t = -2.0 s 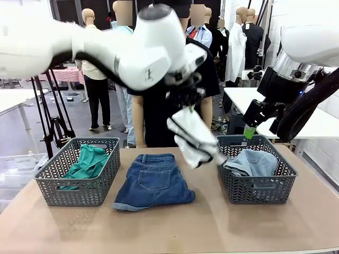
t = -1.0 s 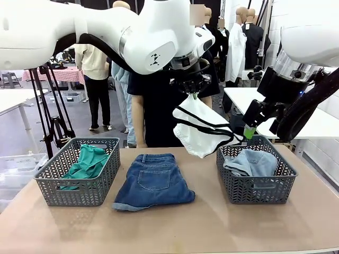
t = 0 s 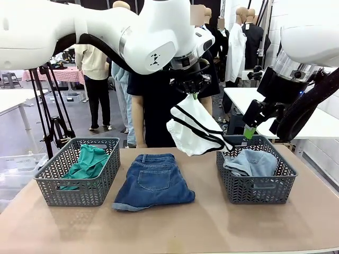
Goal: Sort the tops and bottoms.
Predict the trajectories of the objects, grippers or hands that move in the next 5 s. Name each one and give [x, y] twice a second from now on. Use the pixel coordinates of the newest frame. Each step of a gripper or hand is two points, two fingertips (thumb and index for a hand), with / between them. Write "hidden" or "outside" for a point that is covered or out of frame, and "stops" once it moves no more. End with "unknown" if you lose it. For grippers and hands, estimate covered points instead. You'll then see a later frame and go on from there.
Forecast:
human hand: outside outside outside [227, 147]/[233, 153] [261, 98]/[269, 99] [255, 95]/[259, 102] [254, 100]/[255, 109] [254, 101]/[255, 111] [255, 100]/[256, 112] [256, 101]/[257, 114] [257, 105]/[259, 119]
robot's right gripper: [272, 133]/[248, 137] [272, 133]/[248, 137] [272, 133]/[248, 137] [272, 133]/[248, 137] [272, 133]/[248, 137] [272, 133]/[248, 137] [272, 133]/[248, 137] [272, 133]/[248, 137] [272, 133]/[248, 137] [275, 133]/[250, 136] [318, 142]/[294, 144]

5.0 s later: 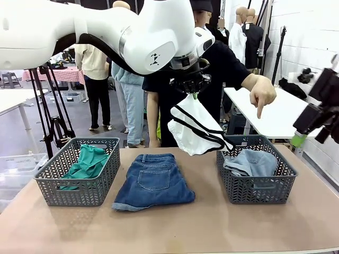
white shorts with black trim: [198, 128] [208, 106] [240, 105] [255, 113] [258, 127] [254, 142] [244, 153] stops
human hand: [257, 105]/[259, 119] [256, 105]/[258, 118] [261, 102]/[264, 113] outside outside outside outside outside outside outside outside
robot's left gripper: [195, 97]/[195, 97] [211, 73]/[211, 73] [252, 73]/[251, 73] [252, 67]/[251, 67] [258, 94]/[257, 94] [244, 123]/[244, 123] [228, 138]/[228, 138] [228, 147]/[224, 147] [245, 133]/[230, 135] [257, 97]/[233, 104] [253, 96]/[229, 103]

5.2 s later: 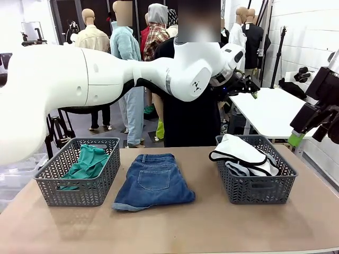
robot's left gripper: [256, 96]/[232, 103] [255, 96]/[231, 103] [255, 96]/[231, 103] [255, 96]/[231, 103] [255, 96]/[231, 103] [255, 96]/[231, 103] [255, 96]/[231, 103] [255, 96]/[231, 103] [255, 96]/[231, 103] [255, 96]/[231, 103] [239, 100]/[214, 99]

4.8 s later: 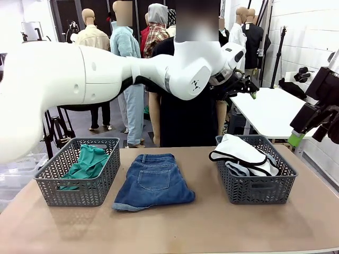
robot's left gripper: [254, 97]/[229, 102] [194, 96]/[168, 90] [169, 90]/[141, 85] [163, 100]/[135, 96] [109, 117]/[81, 119] [101, 115]/[72, 117] stops
robot's right gripper: [316, 141]/[293, 144] [317, 140]/[293, 144] [316, 140]/[293, 144] [317, 140]/[293, 144] [317, 140]/[293, 144] [317, 140]/[293, 144] [258, 138]/[240, 147] [210, 134]/[194, 144] [203, 148]/[187, 156] [201, 147]/[185, 156] [180, 164]/[163, 176]

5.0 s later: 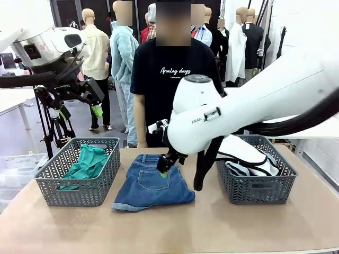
dark blue denim shorts: [153, 183] [153, 183] [153, 183] [153, 183] [153, 183] [153, 183] [153, 183] [154, 183] [159, 171] [166, 157] [170, 148]
robot's right gripper: [180, 164]/[163, 176] [180, 162]/[162, 171] [179, 163]/[161, 170] [182, 166]/[163, 173] [179, 170]/[161, 175] [181, 173]/[162, 178] [177, 176]/[166, 179] [172, 177]/[170, 178] [171, 167]/[170, 167] [176, 124]/[174, 124] [177, 112]/[175, 112]

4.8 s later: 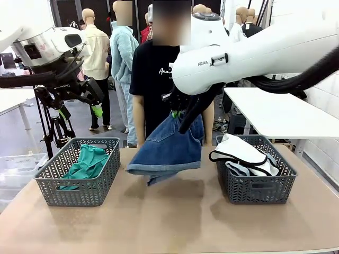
dark blue denim shorts: [170, 148] [171, 147] [171, 147] [172, 147] [172, 147] [172, 147] [172, 147] [172, 147] [172, 147] [195, 125] [223, 108]
human hand: outside outside outside outside [255, 109]/[263, 111] [258, 87]/[263, 93] [253, 85]/[256, 96] [255, 88]/[258, 101] [257, 90]/[261, 103] [264, 92]/[266, 105] [269, 94]/[271, 107]
robot's right gripper: [176, 116]/[174, 116] [177, 114]/[176, 114] [176, 112]/[174, 112] [176, 112]/[175, 112] [176, 112]/[174, 112] [176, 112]/[174, 112] [176, 112]/[174, 112] [176, 112]/[174, 112] [176, 112]/[174, 112] [185, 100]/[183, 100] [228, 69]/[226, 69]

